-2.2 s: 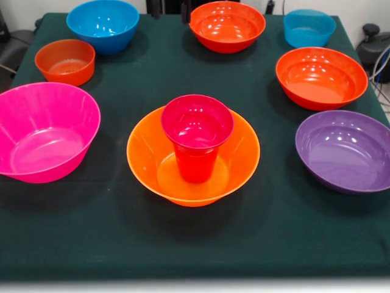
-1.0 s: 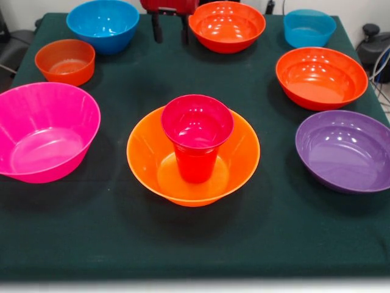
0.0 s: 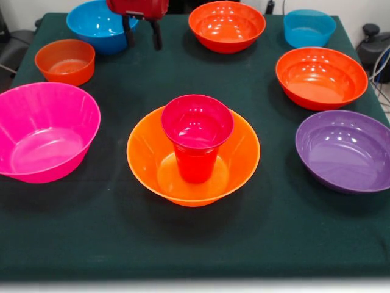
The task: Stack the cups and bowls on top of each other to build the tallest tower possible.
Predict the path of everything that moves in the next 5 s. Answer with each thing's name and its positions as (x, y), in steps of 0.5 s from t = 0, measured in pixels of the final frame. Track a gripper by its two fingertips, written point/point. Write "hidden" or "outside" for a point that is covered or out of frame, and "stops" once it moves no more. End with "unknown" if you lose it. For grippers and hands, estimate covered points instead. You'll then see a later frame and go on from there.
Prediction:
robot gripper: (132, 46)/(158, 49) (131, 49)/(160, 52) (119, 56)/(150, 59) (100, 72)/(133, 76) (86, 84)/(121, 88) (76, 89)/(114, 92) (66, 97)/(106, 100) (73, 108)/(111, 111) (84, 115)/(120, 116) (90, 118)/(125, 119) (91, 120)/(127, 121)

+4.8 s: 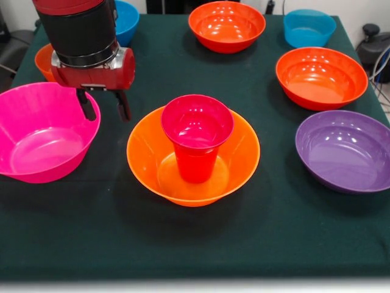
large pink bowl: (44, 132) (44, 132) (44, 132) (46, 128) (46, 124) (45, 123) (44, 123) (44, 123) (49, 117) (35, 122) (31, 123)
robot gripper: (91, 120)/(127, 121) (91, 121)/(127, 122) (93, 123)/(128, 125) (95, 131)/(129, 132) (92, 134)/(127, 136) (85, 133)/(119, 135) (78, 130)/(112, 134) (78, 135)/(111, 138) (84, 146)/(117, 149) (69, 146)/(91, 150) (67, 145)/(87, 148)

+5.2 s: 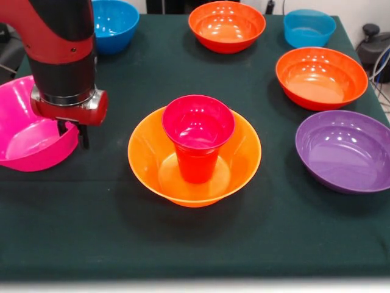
large pink bowl: (30, 123) (26, 118) (28, 102) (26, 95) (40, 82) (66, 74) (76, 74) (83, 74) (92, 74) (97, 74) (92, 73)
robot gripper: (66, 144)/(86, 148) (66, 121)/(80, 125) (66, 101)/(82, 104) (65, 92)/(80, 96) (82, 79)/(97, 82) (110, 71)/(126, 73) (123, 69)/(139, 72) (132, 69)/(147, 71) (141, 69)/(156, 71) (145, 70)/(161, 72) (140, 69)/(156, 72)

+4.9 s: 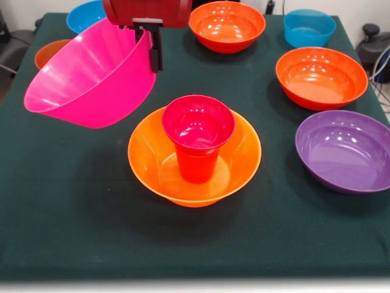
large pink bowl: (93, 73) (86, 71) (85, 72) (85, 72) (85, 72) (84, 72) (84, 72) (87, 71) (96, 67) (115, 56) (138, 37)
robot gripper: (141, 70)/(157, 72) (133, 68)/(149, 71) (133, 68)/(148, 71) (132, 68)/(147, 71) (132, 68)/(147, 71) (131, 68)/(147, 71) (131, 68)/(147, 71) (134, 68)/(150, 71) (144, 64)/(160, 66) (166, 50)/(181, 53) (193, 27)/(209, 31)

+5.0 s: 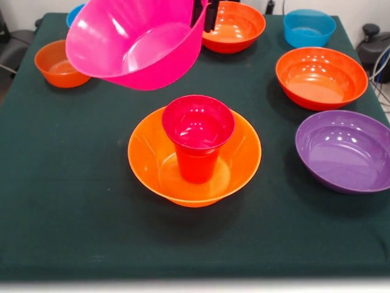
large pink bowl: (138, 37) (150, 29) (129, 23) (122, 31) (125, 43) (127, 48) (126, 52) (137, 57) (154, 59) (154, 58) (153, 62)
robot gripper: (193, 27)/(209, 31) (207, 20)/(222, 23) (186, 20)/(203, 23) (180, 32)/(197, 38) (183, 46)/(199, 53) (182, 54)/(198, 62) (179, 63)/(195, 70) (188, 71)/(204, 78) (203, 74)/(220, 81) (204, 72)/(220, 80) (203, 77)/(219, 85)

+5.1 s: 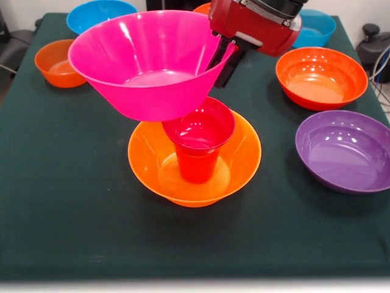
large pink bowl: (153, 63) (168, 73) (171, 73) (162, 68) (160, 66) (167, 69) (179, 73) (180, 77) (179, 80) (181, 83) (188, 88)
robot gripper: (203, 78)/(219, 87) (216, 88)/(233, 96) (218, 88)/(235, 96) (209, 84)/(227, 92) (207, 83)/(225, 91) (214, 86)/(231, 94) (225, 90)/(242, 98) (226, 95)/(243, 103) (225, 98)/(242, 106) (227, 101)/(244, 110) (235, 106)/(252, 115)

